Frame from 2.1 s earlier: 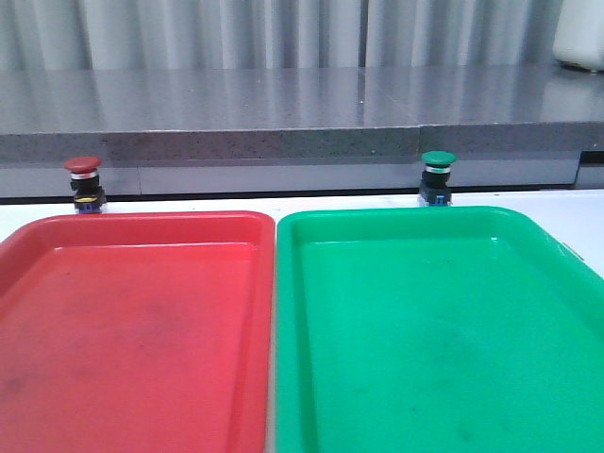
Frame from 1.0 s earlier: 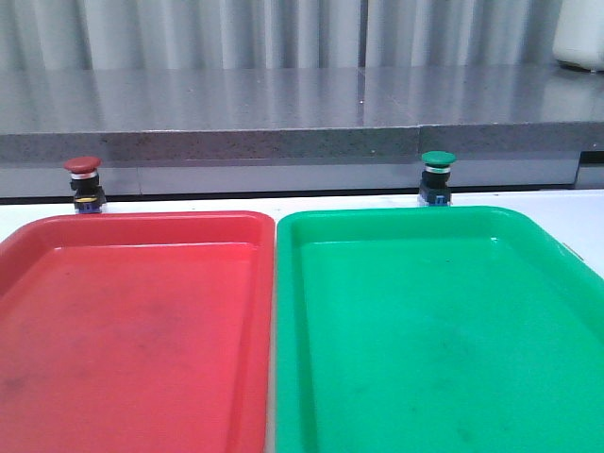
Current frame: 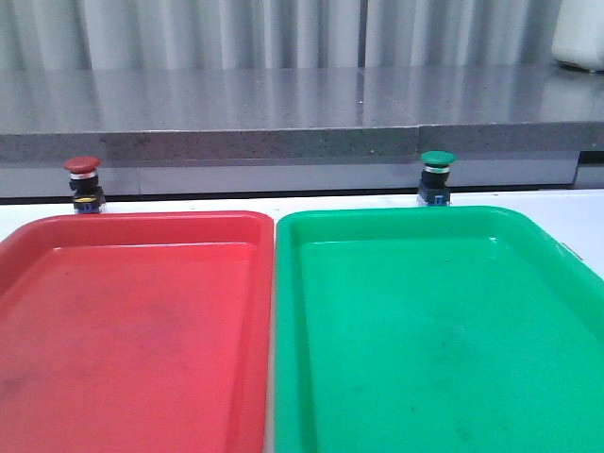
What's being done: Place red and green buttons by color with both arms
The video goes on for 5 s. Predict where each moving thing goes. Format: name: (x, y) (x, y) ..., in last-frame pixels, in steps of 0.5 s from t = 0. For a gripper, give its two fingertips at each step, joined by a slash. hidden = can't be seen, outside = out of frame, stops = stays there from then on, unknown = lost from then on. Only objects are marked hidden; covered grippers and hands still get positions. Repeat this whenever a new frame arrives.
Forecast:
red push button: (86, 188) (86, 188) (86, 188) (86, 188) (87, 188) (87, 188) (84, 173) (76, 104) (78, 255) (86, 287) (87, 292)
robot's left gripper: outside outside outside outside (33, 116)/(93, 116) (77, 180)/(123, 179) (81, 158)/(108, 157) (70, 80)/(103, 80) (84, 234)/(120, 235) (95, 282)/(135, 281) (90, 155)/(146, 153)

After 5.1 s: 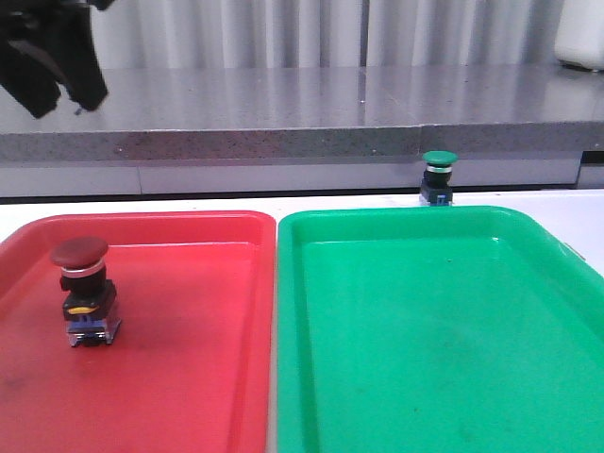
green push button: (437, 182) (437, 182) (437, 182) (437, 182) (437, 182) (437, 182) (437, 182) (437, 182) (438, 182) (443, 158) (452, 119)
robot's left gripper: (71, 121)/(113, 121) outside outside outside outside outside outside stops
robot's right gripper: outside outside outside outside outside outside (514, 68)/(591, 65) (432, 138)/(491, 136) (410, 172)/(459, 173) (421, 158)/(453, 158) (428, 70)/(465, 71)

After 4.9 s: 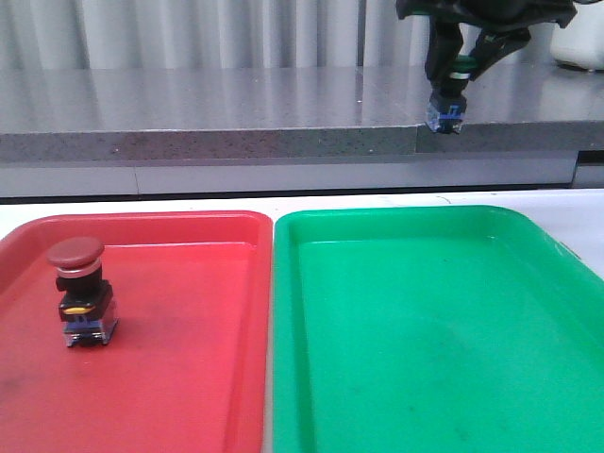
green push button: (450, 94) (458, 189) (452, 270) (450, 278) stops
robot's right gripper: (430, 74)/(464, 75) (425, 161)/(467, 160) (418, 256)/(459, 252) (407, 240)/(472, 235) (491, 35)/(496, 36) outside outside outside outside outside outside

